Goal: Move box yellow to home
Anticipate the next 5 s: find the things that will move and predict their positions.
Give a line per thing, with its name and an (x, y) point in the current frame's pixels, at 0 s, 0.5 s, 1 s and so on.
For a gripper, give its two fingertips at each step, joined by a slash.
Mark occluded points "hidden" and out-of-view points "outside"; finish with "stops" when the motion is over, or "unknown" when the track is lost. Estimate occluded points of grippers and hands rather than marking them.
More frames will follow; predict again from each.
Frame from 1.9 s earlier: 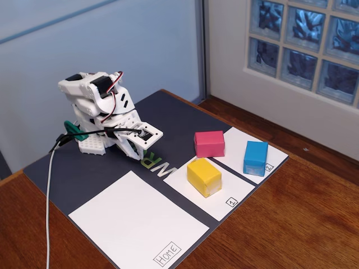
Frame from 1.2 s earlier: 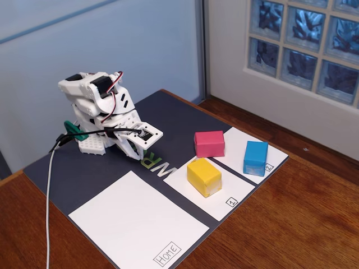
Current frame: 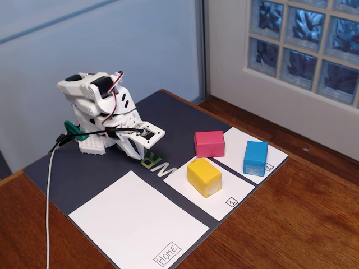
yellow box: (204, 177) (204, 177) (204, 177) (204, 177) (204, 177) (204, 177) (204, 177) (206, 177) (209, 178) (206, 171) (189, 155)
gripper: (136, 159)/(136, 159) (142, 149)/(142, 149) (167, 137)/(167, 137) (195, 139)/(195, 139) (209, 152)/(207, 153) (212, 155)/(192, 170) (211, 166)/(190, 182) (212, 176)/(196, 189) (215, 180)/(203, 190) (210, 171)/(198, 181) (195, 159)/(181, 169)

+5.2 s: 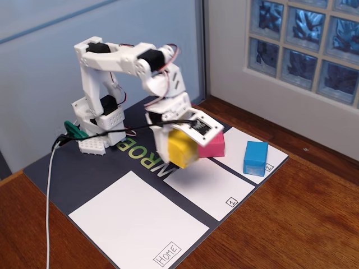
yellow box: (179, 148) (140, 163) (129, 185) (135, 204) (138, 213) (137, 215) stops
gripper: (186, 150)/(171, 161) (150, 165)/(132, 174) (137, 189)/(118, 196) (143, 206)/(124, 213) (146, 214)/(128, 222) (147, 216)/(127, 223) (147, 212)/(119, 224) (148, 203)/(119, 215) (145, 190)/(116, 202) (147, 159)/(147, 159) (145, 136)/(145, 136)

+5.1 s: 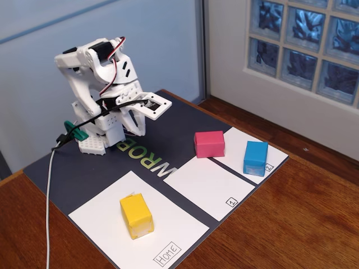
gripper: (143, 135)/(143, 135) (139, 146)/(139, 146) (141, 159)/(141, 159) stops

